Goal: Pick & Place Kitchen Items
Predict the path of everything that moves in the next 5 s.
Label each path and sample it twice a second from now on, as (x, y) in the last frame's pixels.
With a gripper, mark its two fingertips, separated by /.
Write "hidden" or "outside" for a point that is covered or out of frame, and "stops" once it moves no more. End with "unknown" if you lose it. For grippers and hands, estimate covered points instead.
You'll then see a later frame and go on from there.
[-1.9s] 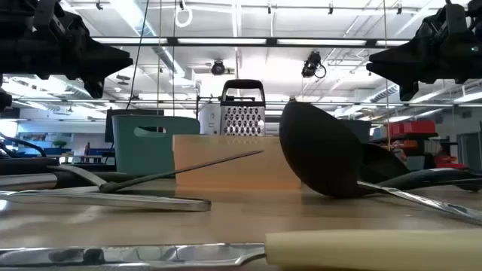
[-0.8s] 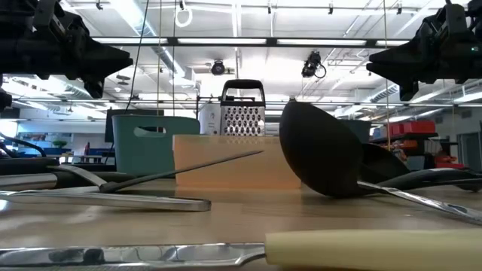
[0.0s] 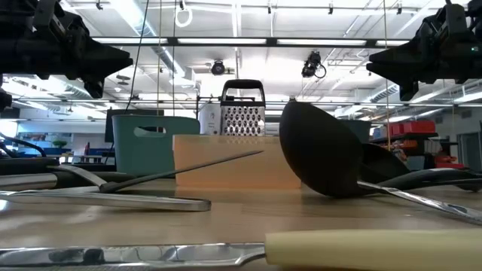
robot's left gripper: (132, 63)/(130, 58) (132, 63)/(130, 58) (132, 63)/(130, 58) (132, 63)/(130, 58) (132, 63)/(130, 58) (132, 60)/(130, 55) (133, 62)/(131, 56) (127, 48)/(127, 48) (126, 3)/outside (119, 54)/(118, 49) (93, 66)/(77, 44)

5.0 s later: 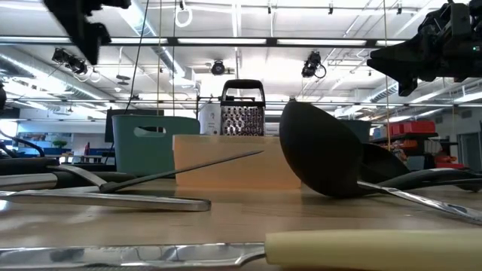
black slotted spatula: (117, 172) (117, 172) (117, 172) (117, 172) (116, 172) (125, 169) (131, 127) (130, 84) (124, 62) (133, 29) (148, 3)
robot's left gripper: (93, 66)/(77, 44) (78, 89)/(50, 75) (60, 129)/(15, 121) (36, 168)/outside (25, 189)/outside (12, 190)/outside (27, 154)/(9, 153) (41, 120)/(27, 117) (57, 97)/(47, 94) (102, 40)/(96, 35) (127, 28)/(124, 19)

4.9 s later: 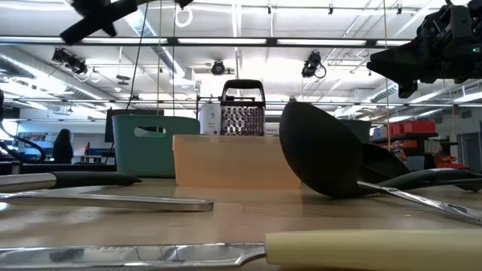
black slotted spatula: (139, 2) (181, 4) (214, 17) (230, 52) (230, 66) (230, 79) (217, 84) (184, 75) (166, 84) (161, 108) (148, 112)
robot's left gripper: (115, 34)/(111, 28) (169, 20)/(169, 9) (200, 42)/(204, 30) (215, 75)/(221, 65) (209, 86)/(217, 75) (206, 107)/(216, 98) (208, 73)/(216, 62) (160, 63)/(167, 56) (147, 94)/(154, 91) (135, 110)/(142, 108) (105, 102)/(112, 102)

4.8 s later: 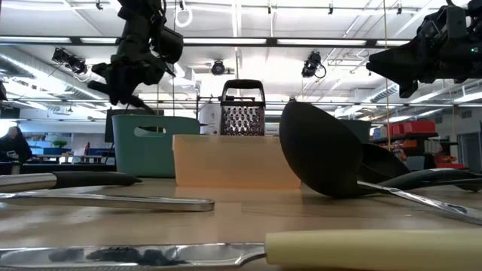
black slotted spatula: (149, 111) (147, 113) (145, 114) (143, 115) (143, 116) (144, 118) (143, 123) (145, 127) stops
robot's left gripper: (112, 105)/(119, 105) (107, 102)/(113, 100) (107, 108)/(114, 107) (107, 109)/(113, 108) (107, 108)/(115, 107) (107, 113)/(115, 112) (107, 116)/(114, 115) (119, 108)/(131, 105) (154, 45)/(160, 39) outside (148, 29)/(148, 29)

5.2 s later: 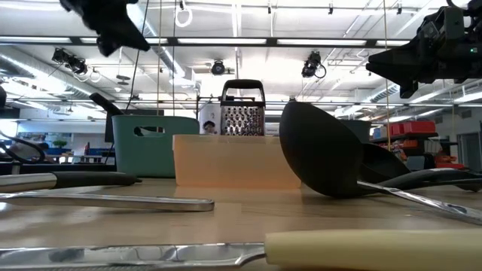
robot's left gripper: (148, 49)/(148, 48) (124, 65)/(124, 65) (134, 35)/(133, 35) (133, 29)/(132, 29) (133, 29)/(132, 28) (130, 27)/(129, 26) (129, 25)/(128, 23) (128, 12)/(127, 11) outside stops
robot's right gripper: (368, 60)/(365, 67) (368, 61)/(365, 67) (374, 28)/(368, 35) (370, 52)/(360, 56) (384, 14)/(353, 29) outside outside outside/(441, 160) outside/(439, 233) outside outside

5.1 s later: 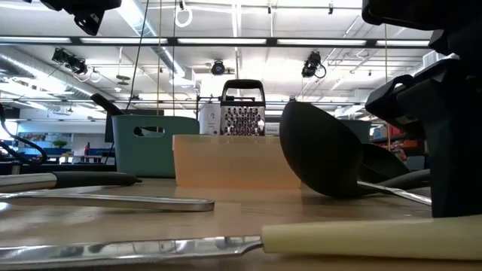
serrated knife with cream handle: (261, 243) (261, 239) (324, 8) hidden (386, 3) (350, 18) (328, 27) hidden hidden hidden hidden
robot's right gripper: outside outside/(480, 241) (410, 34)/(388, 50) outside (380, 5)/(375, 14) (329, 22)/(331, 28) (325, 64)/(329, 65) (335, 109)/(338, 109) (337, 131)/(340, 131) (338, 143)/(341, 142) (340, 142)/(345, 140)

